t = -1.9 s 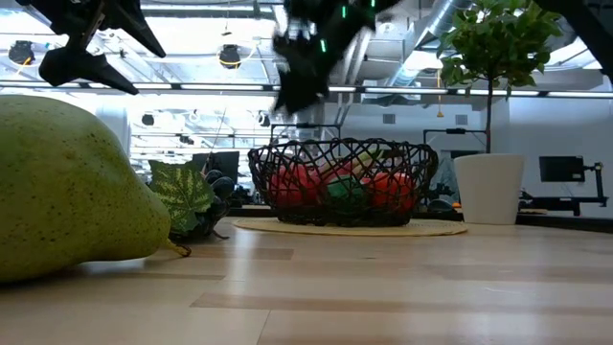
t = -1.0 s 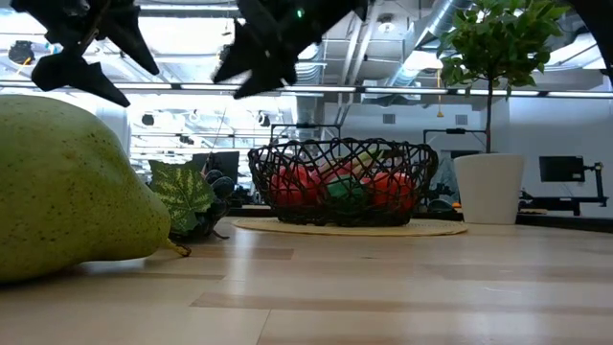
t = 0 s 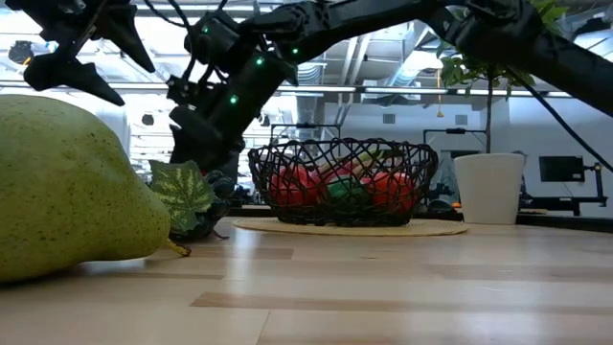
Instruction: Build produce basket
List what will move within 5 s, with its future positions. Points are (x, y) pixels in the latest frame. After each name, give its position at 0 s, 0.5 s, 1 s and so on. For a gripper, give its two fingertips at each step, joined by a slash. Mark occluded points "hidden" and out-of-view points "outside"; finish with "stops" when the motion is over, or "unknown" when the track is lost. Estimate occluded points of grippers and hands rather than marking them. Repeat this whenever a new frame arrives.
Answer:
red pomegranate: hidden hidden (218, 148) (291, 97) (321, 131) (319, 158) (318, 165) stops
robot's right gripper: (167, 182)/(190, 180) (183, 189)/(200, 187) (190, 103)/(207, 112) (293, 82)/(305, 90) (304, 126)/(314, 133) (299, 148)/(312, 154) (337, 96)/(348, 111) outside/(590, 51) outside outside outside

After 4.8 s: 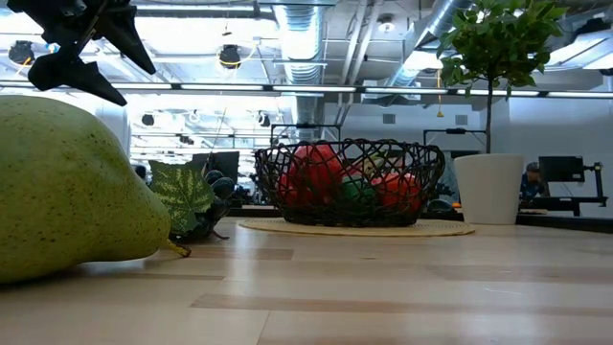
red bell pepper: hidden hidden (507, 38) (410, 116) (385, 139) (380, 152) (375, 157) stops
robot's right gripper: outside outside (468, 13)/(473, 51) (386, 100)/(398, 115) (380, 128)/(391, 138) (373, 121)/(387, 137) (385, 78)/(398, 106) outside outside outside outside/(610, 153)

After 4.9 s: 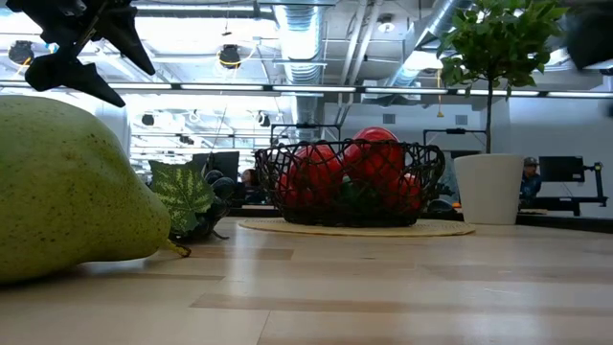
dark green vegetable: hidden hidden (352, 127) (348, 154) stops
green pear: (53, 190) (53, 190) (53, 190) (53, 190) (53, 190) (53, 190) (53, 190) (53, 190) (82, 193) (112, 191) (210, 69)
robot's right gripper: outside (392, 61)/(399, 77) (342, 128)/(349, 132) (342, 152)/(348, 154) (332, 136)/(338, 136) (267, 4)/(276, 39) outside outside/(51, 20) outside/(40, 144) (37, 185)/(109, 198) outside/(175, 57)

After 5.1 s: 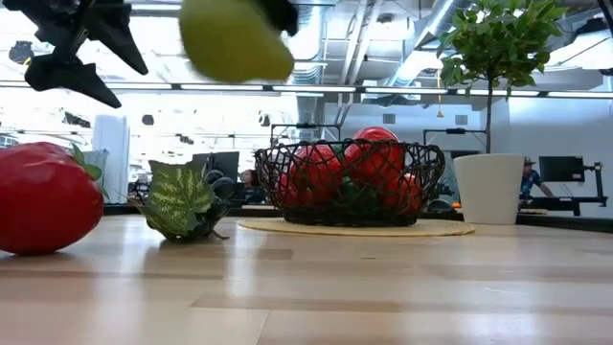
green pear: (233, 38) (287, 73) (341, 108) (395, 143) (403, 153) (412, 163) stops
robot's left gripper: (122, 105)/(146, 75) (125, 104)/(147, 75) (126, 103)/(147, 75) (128, 103)/(152, 74) (127, 103)/(152, 74) (127, 103)/(152, 74) (124, 106)/(149, 78) (107, 110)/(129, 78) outside outside outside
robot's right gripper: outside/(204, 38) (316, 51)/(340, 62) (381, 123)/(412, 119) (366, 136)/(398, 137) (372, 140)/(406, 141) (373, 145)/(410, 146) (290, 59)/(319, 82) (151, 5)/(200, 64) outside/(171, 2) outside outside/(210, 24)

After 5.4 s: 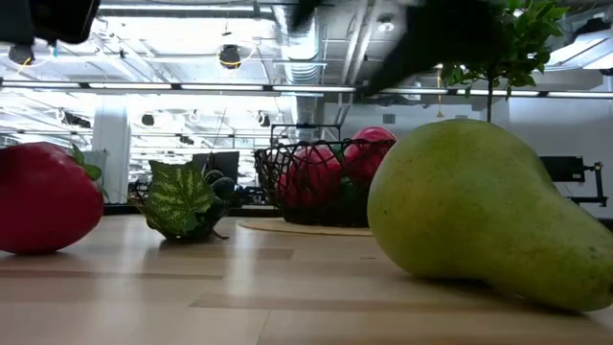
red pomegranate: (316, 170) (316, 170) (316, 170) (316, 170) (316, 170) (316, 170) (316, 170) (316, 170) (324, 169) (332, 168) (332, 168)
red bell pepper: (374, 157) (374, 157) (374, 157) (374, 157) (374, 157) (374, 157) (374, 157) (374, 157) (385, 158) (397, 158) (397, 158)
dark green vegetable: (348, 156) (348, 156) (348, 156) (348, 156) (348, 156) (348, 156) (348, 156) (348, 156) (356, 157) (364, 157) (364, 157)
green pear: hidden hidden hidden hidden hidden (414, 165) (414, 165) (414, 165) (420, 165) (426, 166) (426, 166)
green pear: (487, 216) (484, 209) (481, 203) (466, 189) (399, 142) (332, 95) (303, 100) (298, 138) (296, 163) stops
robot's left gripper: outside/(8, 44) (18, 141)/(48, 22) (14, 141)/(43, 21) (14, 143)/(43, 26) (18, 141)/(49, 23) (4, 99)/outside outside outside (93, 5)/outside (90, 13)/outside (33, 25)/outside
robot's right gripper: (274, 46)/(346, 105) (372, 82)/(441, 126) (374, 216)/(451, 226) (386, 189)/(439, 188) (348, 34)/(388, 51) (300, 37)/(332, 51) (277, 112)/(307, 121) (287, 130)/(316, 138) (274, 158)/(308, 166) (270, 103)/(304, 115) outside/(281, 10)

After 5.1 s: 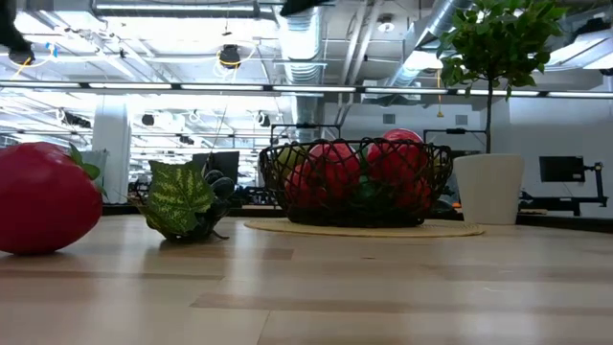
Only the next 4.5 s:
red tomato with green leaves: (36, 198) (36, 198) (74, 199) (135, 201) (160, 204) (196, 141) (237, 63) (280, 11) (333, 67) (357, 101)
robot's left gripper: (24, 48)/outside outside (14, 247)/outside (72, 241)/(15, 190) (77, 242)/(34, 191) (81, 239)/(48, 181) (51, 254)/(13, 187) (105, 89)/outside (134, 27)/outside (141, 50)/(152, 14)
robot's right gripper: outside/(280, 18) outside/(194, 55) (99, 33)/(185, 88) (129, 107)/(213, 139) (114, 125)/(197, 157) (104, 233)/(191, 242) (128, 156)/(202, 185) outside/(263, 20) (304, 69)/(332, 78) (333, 116)/(357, 120)

